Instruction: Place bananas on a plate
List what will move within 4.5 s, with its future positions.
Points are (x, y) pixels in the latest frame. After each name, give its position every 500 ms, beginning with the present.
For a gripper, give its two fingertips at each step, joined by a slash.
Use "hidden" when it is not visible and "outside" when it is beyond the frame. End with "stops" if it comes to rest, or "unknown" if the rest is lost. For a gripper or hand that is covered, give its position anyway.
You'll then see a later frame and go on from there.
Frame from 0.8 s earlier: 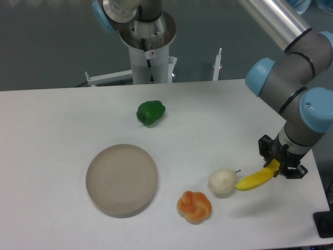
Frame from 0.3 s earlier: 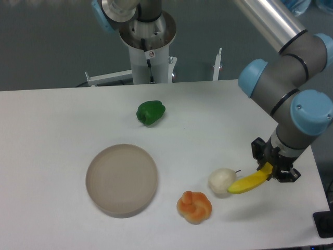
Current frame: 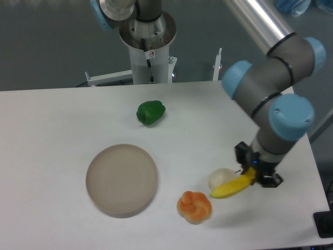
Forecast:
yellow banana: (239, 181) (173, 166) (139, 160) (135, 166) (138, 171) (137, 175) (135, 177) stops
gripper: (251, 179)/(247, 175) (175, 167)/(172, 163) (151, 155)/(148, 152) (146, 162)/(142, 159) (148, 166)/(144, 163) (150, 169)/(146, 167) (144, 172)/(138, 168) (150, 176)/(132, 166) (166, 182)/(140, 167) (215, 174)/(190, 155)

